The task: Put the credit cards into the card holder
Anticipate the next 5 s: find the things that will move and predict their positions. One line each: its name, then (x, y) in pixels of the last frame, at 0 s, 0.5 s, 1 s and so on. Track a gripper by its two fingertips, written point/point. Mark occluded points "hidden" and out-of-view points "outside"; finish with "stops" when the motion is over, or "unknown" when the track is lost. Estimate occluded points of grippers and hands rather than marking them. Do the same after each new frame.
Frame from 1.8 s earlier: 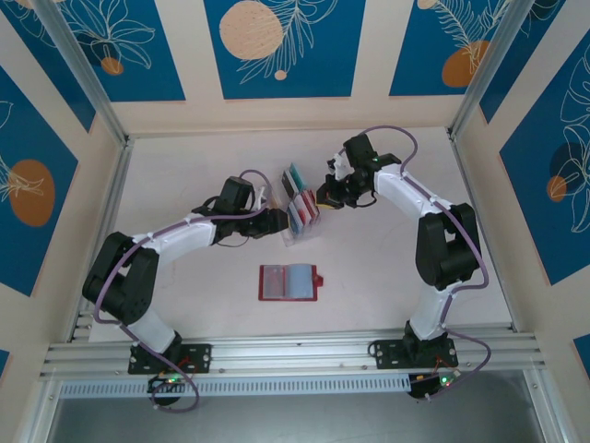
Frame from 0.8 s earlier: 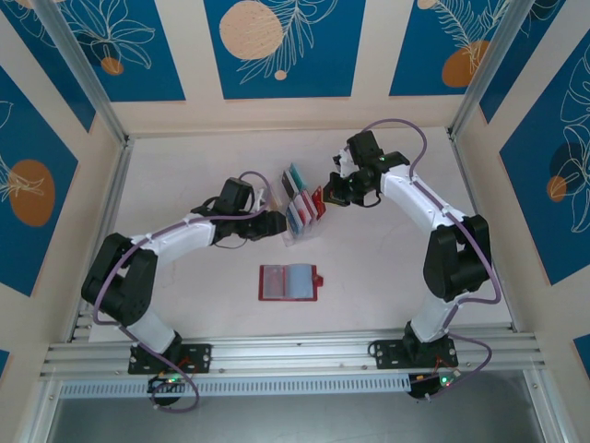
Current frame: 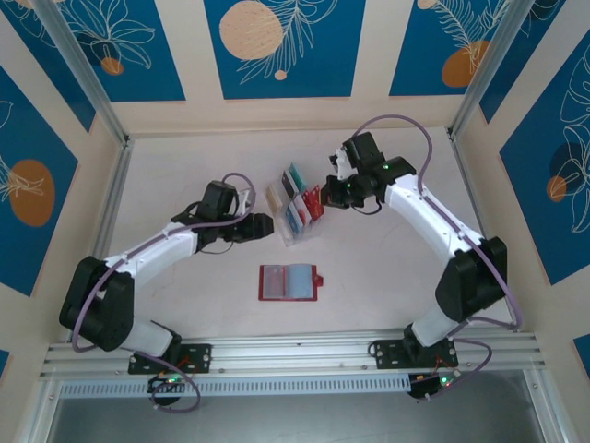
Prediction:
red credit card: (314, 202) (307, 252) (290, 278) (289, 279) (286, 280) (284, 279) (289, 273) (292, 269) (291, 272) (292, 277) (292, 281)
robot's left gripper: (261, 231)/(273, 228) (255, 252)/(268, 250) (256, 267)/(269, 266) (256, 270)/(269, 270) (256, 270)/(269, 270) (256, 270)/(269, 270) (254, 269)/(266, 270) (260, 281)/(266, 281) stops
robot's right gripper: (322, 201)/(323, 201) (313, 249)/(314, 249) (295, 274)/(296, 274) (295, 274)/(295, 274) (291, 275)/(294, 276) (290, 277)/(291, 277) (296, 271)/(296, 271) (296, 271)/(297, 271) (298, 275)/(298, 275) (298, 279)/(298, 280) (298, 280)/(298, 281)

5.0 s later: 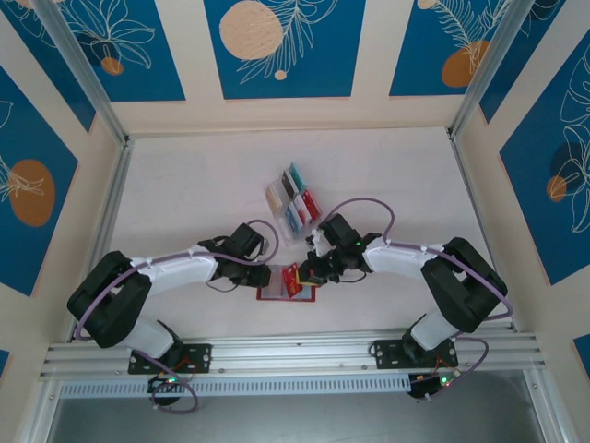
red credit card: (292, 281) (290, 279) (284, 278) (282, 279) (280, 280) stops
robot's right gripper: (298, 280)/(298, 281) (295, 280)/(296, 280) (289, 278)/(290, 279) (281, 281)/(285, 282) (285, 282)/(292, 283) (283, 283)/(286, 284) (283, 283)/(286, 283) (285, 279)/(289, 279) (280, 281)/(283, 281) (278, 280)/(286, 281) (288, 263)/(299, 262)

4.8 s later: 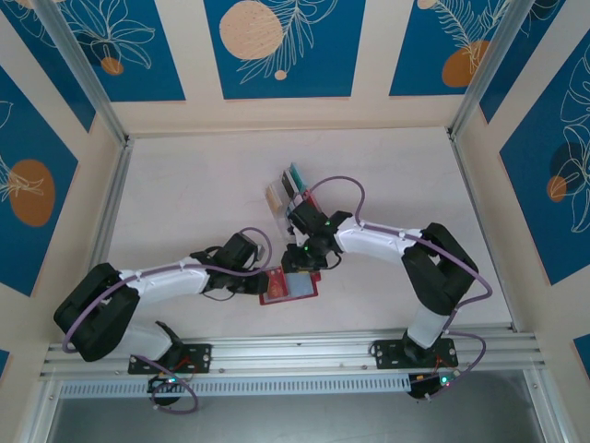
robot's right gripper: (287, 271)/(297, 271) (292, 267)/(303, 265) (295, 271)/(306, 268) (298, 270)/(299, 270) (292, 274)/(295, 274) (277, 276)/(291, 276) (287, 295)/(302, 295) (292, 299)/(309, 300) (299, 298)/(313, 299) (304, 294)/(318, 295) (294, 288)/(307, 289)

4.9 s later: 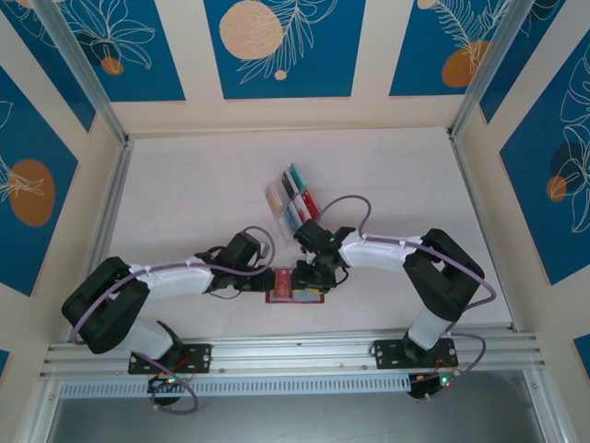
robot's left gripper: (267, 284)/(274, 284) (269, 284)/(275, 283) (269, 284)/(277, 283) (267, 285)/(277, 283) (262, 282)/(273, 278) (264, 279)/(274, 275) (261, 280)/(272, 275) (258, 279)/(267, 271) (239, 282)/(251, 273) (239, 270)/(252, 263) (256, 243)/(268, 236)
robot's right gripper: (297, 289)/(310, 291) (282, 278)/(295, 281) (276, 271)/(289, 275) (278, 273)/(292, 277) (278, 294)/(294, 297) (271, 283)/(287, 285) (264, 278)/(278, 282) (255, 275)/(268, 279) (240, 274)/(254, 277) (306, 204)/(319, 207) (312, 202)/(324, 207)

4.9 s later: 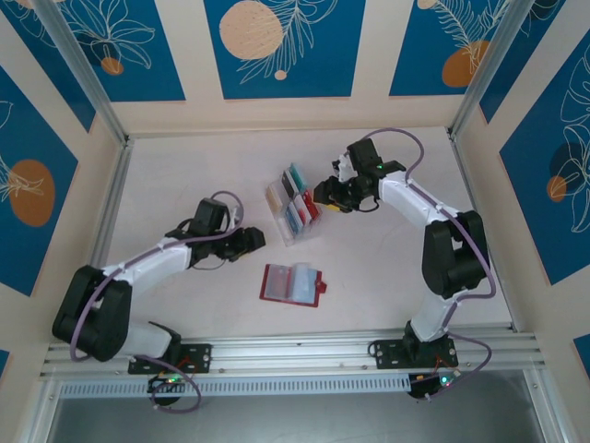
red credit card: (311, 204) (311, 204) (310, 205) (308, 205) (308, 204) (311, 203) (314, 215) (314, 236) (306, 264) (298, 282) (300, 285)
robot's left gripper: (252, 249)/(265, 243) (266, 234)/(277, 228) (271, 229)/(281, 224) (273, 231)/(283, 225) (274, 231)/(284, 225) (274, 231)/(284, 225) (269, 230)/(279, 225) (259, 255)/(275, 256) (259, 275)/(274, 280) (264, 278)/(275, 281) (265, 277)/(274, 280)
robot's right gripper: (314, 202)/(325, 206) (306, 201)/(315, 204) (302, 203)/(312, 206) (301, 203)/(310, 206) (305, 203)/(309, 205) (311, 202)/(314, 203) (323, 197)/(324, 197) (337, 198)/(337, 198) (313, 270)/(313, 270) (302, 281)/(302, 281) (306, 285)/(307, 285)

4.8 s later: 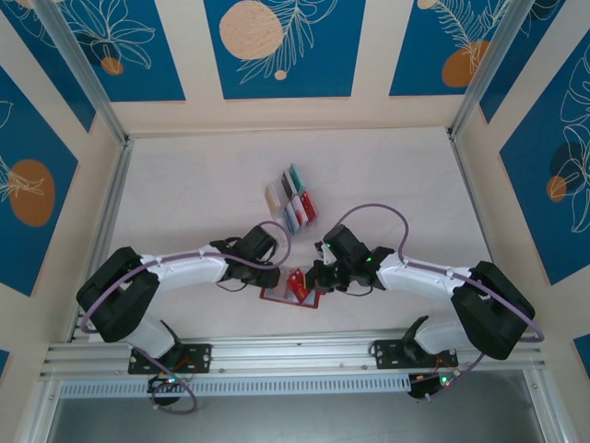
red credit card: (299, 285) (301, 284) (299, 284) (297, 282) (293, 281) (290, 281) (287, 282) (288, 284) (292, 286) (289, 287) (286, 288)
robot's right gripper: (306, 285)/(306, 285) (309, 284)/(309, 284) (306, 282)/(307, 282) (304, 281)/(305, 282) (300, 281)/(301, 281) (299, 282)/(299, 282) (291, 285)/(293, 285) (285, 288)/(296, 290) (292, 290)/(302, 291) (294, 291)/(300, 292) (289, 291)/(294, 291)

